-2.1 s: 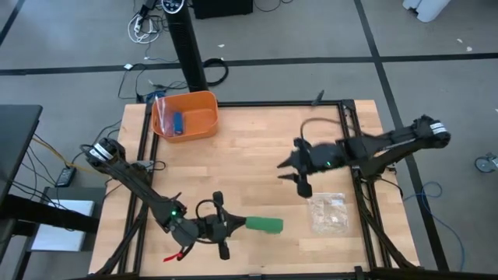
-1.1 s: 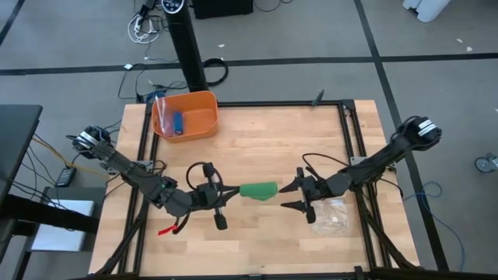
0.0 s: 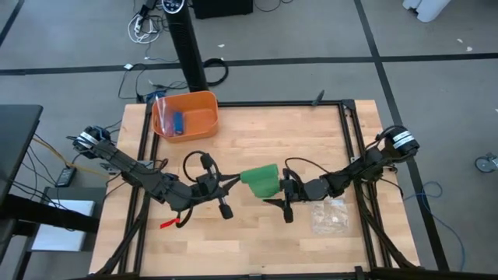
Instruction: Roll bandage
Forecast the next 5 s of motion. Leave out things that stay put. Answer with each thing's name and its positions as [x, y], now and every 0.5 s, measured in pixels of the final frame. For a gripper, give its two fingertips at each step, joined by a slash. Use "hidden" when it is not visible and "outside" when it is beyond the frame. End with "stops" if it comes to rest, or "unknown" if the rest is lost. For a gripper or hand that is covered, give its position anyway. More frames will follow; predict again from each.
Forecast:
green bandage: [261, 180] [256, 178] [252, 179] [253, 178] [255, 173] [255, 177] [255, 187] [255, 197] [257, 202] [261, 198] [260, 194]
robot's left gripper: [244, 174]/[244, 174] [233, 158]/[233, 158] [221, 150]/[221, 150] [229, 162]/[229, 162] [242, 181]/[242, 181] [243, 194]/[243, 194] [244, 198]/[244, 198] [243, 200]/[243, 200] [245, 197]/[245, 197] [249, 194]/[249, 194] [246, 190]/[246, 190]
robot's right gripper: [263, 200]/[263, 191] [270, 212]/[270, 212] [270, 227]/[270, 227] [259, 203]/[259, 203] [253, 165]/[253, 165] [249, 146]/[249, 145] [249, 152]/[251, 143] [265, 162]/[265, 148] [279, 200]/[275, 187] [263, 195]/[262, 184] [268, 192]/[267, 184]

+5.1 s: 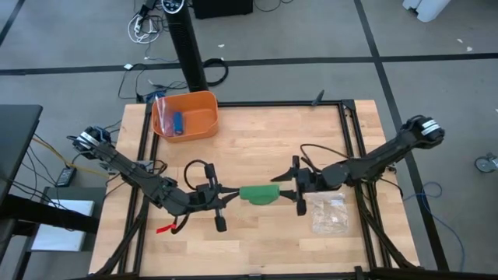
green bandage: [259, 194] [259, 191] [260, 188] [260, 186] [262, 184] [263, 184] [263, 187] [264, 198] [267, 206] [269, 215] [269, 215]
robot's left gripper: [245, 189]/[245, 189] [245, 188]/[245, 188] [246, 185]/[246, 185] [243, 178]/[243, 178] [240, 171]/[240, 171] [249, 178]/[249, 179] [250, 186]/[250, 186] [253, 200]/[253, 200] [251, 218]/[251, 218] [259, 215]/[259, 215] [259, 213]/[259, 213]
robot's right gripper: [271, 192]/[271, 181] [272, 204]/[269, 188] [265, 199]/[263, 192] [267, 204]/[267, 204] [272, 210]/[272, 210] [265, 197]/[265, 197] [264, 193]/[262, 185] [268, 185]/[266, 174] [277, 201]/[274, 190] [268, 214]/[266, 203] [265, 215]/[262, 204]

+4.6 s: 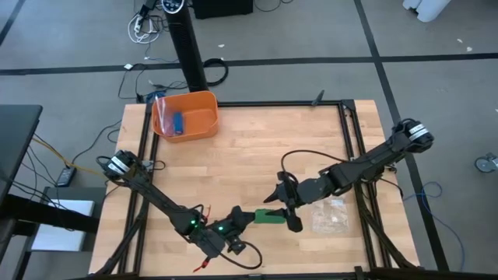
robot's right gripper: [267, 215]/[264, 203] [265, 214]/[262, 204] [263, 215]/[260, 206] [261, 208]/[260, 205] [261, 212]/[258, 205] [261, 209]/[261, 209] [268, 207]/[268, 207] [265, 196]/[265, 196] [266, 203]/[265, 198] [274, 202]/[271, 192] [270, 212]/[266, 203]

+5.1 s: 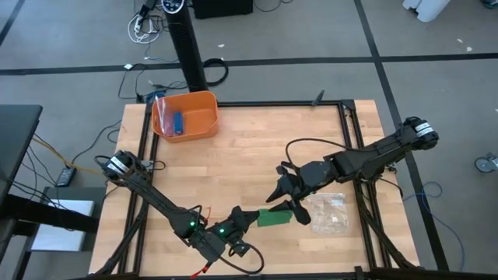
green bandage: [274, 217] [274, 216] [274, 215] [275, 214] [276, 213] [277, 213] [276, 214] [276, 215] [275, 208] [275, 196] [268, 196]
robot's left gripper: [262, 213]/[262, 213] [262, 212]/[262, 212] [263, 211]/[263, 211] [264, 210]/[264, 210] [264, 209]/[264, 209] [263, 211]/[263, 211] [262, 215]/[262, 215] [263, 215]/[263, 215] [262, 207]/[262, 207] [263, 197]/[263, 197] [262, 192]/[262, 192]
robot's right gripper: [270, 211]/[267, 203] [272, 216]/[267, 205] [271, 214]/[268, 207] [271, 214]/[268, 207] [269, 208]/[269, 207] [270, 201]/[270, 201] [270, 204]/[270, 204] [271, 208]/[269, 200] [283, 186]/[282, 173] [275, 203]/[274, 188] [272, 202]/[272, 186]

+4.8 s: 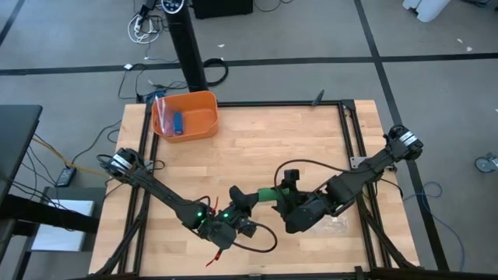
green bandage: [274, 194] [259, 199] [244, 195] hidden hidden hidden [246, 198] [247, 198] [247, 198] [250, 197] hidden
robot's left gripper: [261, 193]/[261, 193] [258, 196]/[258, 196] [241, 190]/[241, 190] [229, 186]/[229, 186] [236, 186]/[234, 190] [234, 182]/[230, 187] [240, 187]/[238, 191] [244, 199]/[244, 200] [244, 202]/[244, 202] [253, 195]/[253, 195] [261, 190]/[261, 190]
robot's right gripper: [273, 206]/[272, 189] [279, 198]/[279, 181] [276, 202]/[277, 187] [273, 206]/[273, 190] [273, 207]/[273, 191] [273, 209]/[273, 193] [276, 208]/[275, 192] [264, 196]/[265, 190] [260, 202]/[260, 200] [264, 204]/[263, 202] [287, 212]/[287, 208]

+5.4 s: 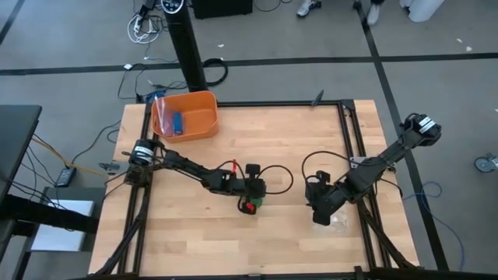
clear plastic bag: [328, 213] [328, 213] [328, 209] [329, 206] [329, 202] [331, 202] [330, 202] [310, 199] [277, 204] [268, 202] [268, 217]
robot's left gripper: [265, 189]/[265, 189] [271, 185]/[271, 186] [268, 191]/[268, 191] [252, 194]/[252, 194] [249, 188]/[249, 190] [248, 195]/[248, 197] [248, 197]/[248, 199] [248, 197]/[248, 199] [238, 194]/[238, 195] [239, 188]/[236, 196] [243, 183]/[238, 197]
robot's right gripper: [307, 205]/[308, 197] [307, 210]/[313, 201] [310, 202]/[311, 202] [301, 205]/[301, 204] [308, 204]/[313, 196] [310, 204]/[315, 198] [311, 203]/[314, 201] [298, 202]/[298, 202] [283, 203]/[283, 203] [277, 195]/[277, 195] [272, 186]/[272, 186]

